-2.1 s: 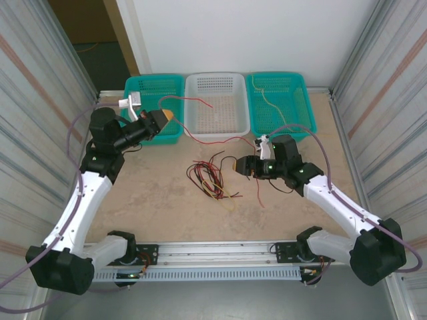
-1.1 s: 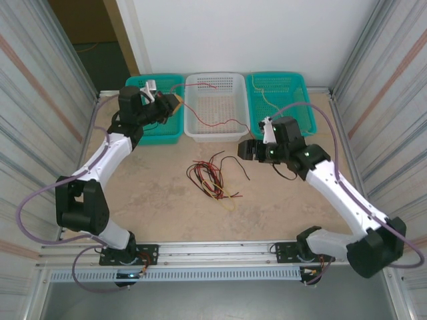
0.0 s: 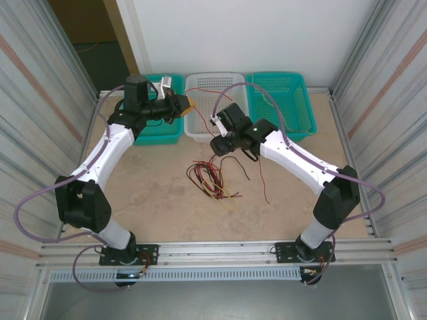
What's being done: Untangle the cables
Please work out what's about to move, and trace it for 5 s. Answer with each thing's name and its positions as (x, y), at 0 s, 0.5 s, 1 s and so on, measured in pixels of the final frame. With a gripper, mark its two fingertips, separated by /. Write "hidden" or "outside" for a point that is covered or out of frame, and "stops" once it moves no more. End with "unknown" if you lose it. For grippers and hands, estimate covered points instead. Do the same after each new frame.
red cable: (224, 130) (215, 138) (228, 107) (236, 108) (241, 119) (240, 122) (238, 123) (243, 116) (251, 112) (258, 111) (256, 107)
robot's left gripper: (194, 105)/(194, 105) (186, 107)/(187, 104) (172, 114)/(178, 106) (167, 147)/(173, 141) (168, 153)/(173, 147) (169, 153)/(177, 146) (196, 160)/(208, 157) (226, 150)/(239, 154) (244, 153)/(253, 162) (248, 161)/(252, 166) (249, 162)/(250, 162)
robot's right gripper: (217, 146)/(230, 137) (218, 143)/(219, 143) (230, 95)/(231, 95) (228, 96)/(228, 96) (221, 102)/(232, 103) (221, 103)/(235, 105) (207, 109)/(221, 109) (211, 104)/(225, 103) (211, 100)/(224, 99) (213, 92)/(224, 92) (222, 87)/(232, 90)

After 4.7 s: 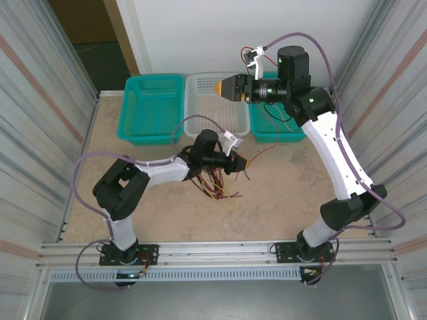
red cable: (262, 111) (253, 104) (244, 97) (252, 97) (213, 95) (210, 98) (218, 102) (216, 99) (215, 97) (216, 100) (216, 100)
robot's left gripper: (249, 163)/(250, 164) (247, 159)/(247, 159) (229, 122)/(229, 122) (211, 122)/(211, 122) (204, 121)/(204, 121) (222, 119)/(222, 119) (229, 123)/(229, 123) (223, 122)/(223, 122) (220, 124)/(229, 111) (188, 108)/(200, 100) (168, 155)/(174, 152)
robot's right gripper: (217, 88)/(227, 89) (222, 89)/(234, 93) (231, 140)/(246, 148) (264, 141)/(286, 150) (319, 117)/(342, 133) (304, 124)/(325, 138) (299, 125)/(321, 139) (292, 130)/(313, 143) (287, 132)/(308, 143) (239, 178)/(260, 179) (225, 179)/(232, 178)

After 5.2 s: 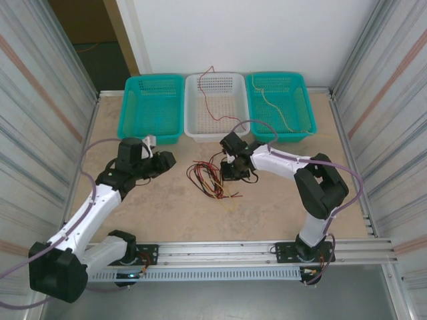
yellow cable: (219, 194) (217, 180) (216, 167) (208, 158) (201, 149) (194, 141) (229, 122) (263, 103) (280, 104) (284, 114) (286, 119)
robot's left gripper: (172, 162)/(177, 159) (196, 173)/(206, 170) (195, 162)/(208, 162) (193, 167)/(205, 169) (203, 164)/(203, 164) (142, 146)/(142, 146) (150, 138)/(153, 131) (169, 137)/(176, 131) (172, 141)/(180, 136) (172, 146)/(181, 140) (174, 153)/(184, 147)
robot's right gripper: (226, 177)/(227, 177) (221, 160)/(222, 160) (225, 158)/(226, 158) (225, 153)/(225, 152) (229, 147)/(229, 147) (252, 141)/(253, 141) (260, 126)/(260, 126) (307, 78)/(307, 78) (337, 52)/(338, 53) (299, 112)/(308, 119) (279, 122)/(296, 128)

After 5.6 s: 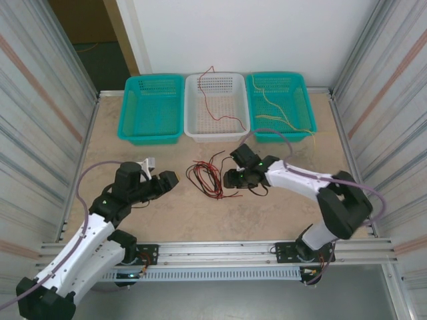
black cable: (225, 174) (223, 173) (223, 173) (215, 159) (220, 145) (225, 143) (233, 142) (222, 147) (194, 148) (188, 148) (188, 146)
robot's left gripper: (171, 184)/(180, 179) (172, 183)/(180, 178) (174, 183)/(183, 178) (187, 168)/(197, 167) (204, 160)/(215, 170) (222, 169)/(229, 177) (229, 172)/(229, 172) (210, 151)/(210, 151) (197, 138)/(197, 138) stops
robot's right gripper: (228, 182)/(239, 182) (216, 170)/(226, 171) (221, 164)/(221, 164) (213, 152)/(214, 152) (217, 141)/(217, 141) (222, 137)/(222, 137) (238, 127)/(238, 127) (228, 143)/(242, 144) (195, 179)/(208, 172) (191, 170)/(194, 168) (196, 164)/(197, 164)

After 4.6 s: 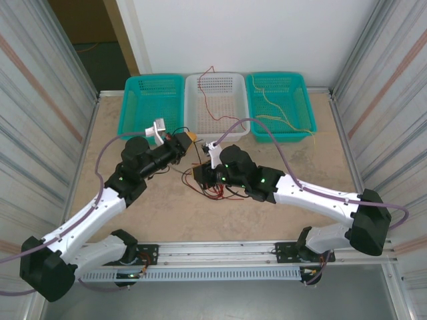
black cable: (187, 148) (188, 145) (165, 120) (159, 114) stops
red cable: (211, 185) (211, 185) (211, 185) (211, 185) (211, 185) (211, 185) (207, 178) (206, 162) (215, 130) (226, 98) (224, 109)
robot's left gripper: (195, 136)/(195, 136) (198, 136)/(198, 136) (176, 105)/(176, 104) (171, 81)/(171, 81) (172, 114)/(185, 112) (177, 168)/(188, 167) (184, 175)/(195, 173) (191, 161)/(202, 161) (179, 171)/(192, 169) (170, 182)/(183, 179) (170, 185)/(180, 182)
robot's right gripper: (192, 169)/(193, 169) (195, 164)/(196, 164) (214, 167)/(228, 165) (232, 172)/(246, 170) (229, 177)/(240, 176) (218, 168)/(224, 168) (219, 165)/(219, 165) (214, 148)/(214, 148) (231, 102)/(232, 102) (229, 77)/(240, 78) (219, 155)/(230, 153)

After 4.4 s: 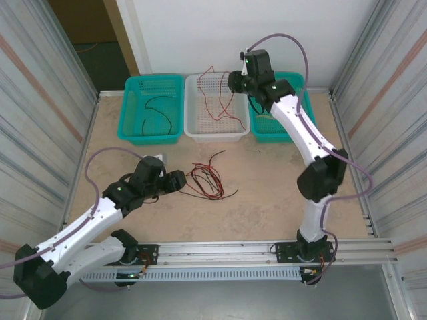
red cable: (227, 95) (225, 106) (223, 117) stops
red cable: (207, 180) (207, 180) (207, 180) (207, 179) (206, 173) (214, 131) (229, 82) (224, 83) (217, 114) stops
robot's left gripper: (172, 181)/(184, 178) (169, 186)/(179, 182) (169, 181)/(178, 178) (168, 182)/(179, 179) (184, 167)/(195, 167) (201, 166)/(212, 170) (193, 173)/(204, 176) (173, 176)/(186, 175) (163, 178)/(177, 176) (170, 181)/(182, 177) (169, 184)/(181, 180)
robot's right gripper: (232, 79)/(237, 79) (221, 144)/(233, 142) (218, 176)/(226, 174) (217, 176)/(218, 176) (206, 159)/(206, 159) (223, 105)/(224, 105) (241, 60)/(241, 60) (237, 55)/(243, 57) (221, 127)/(234, 127) (216, 180)/(226, 179) (207, 159)/(215, 159)

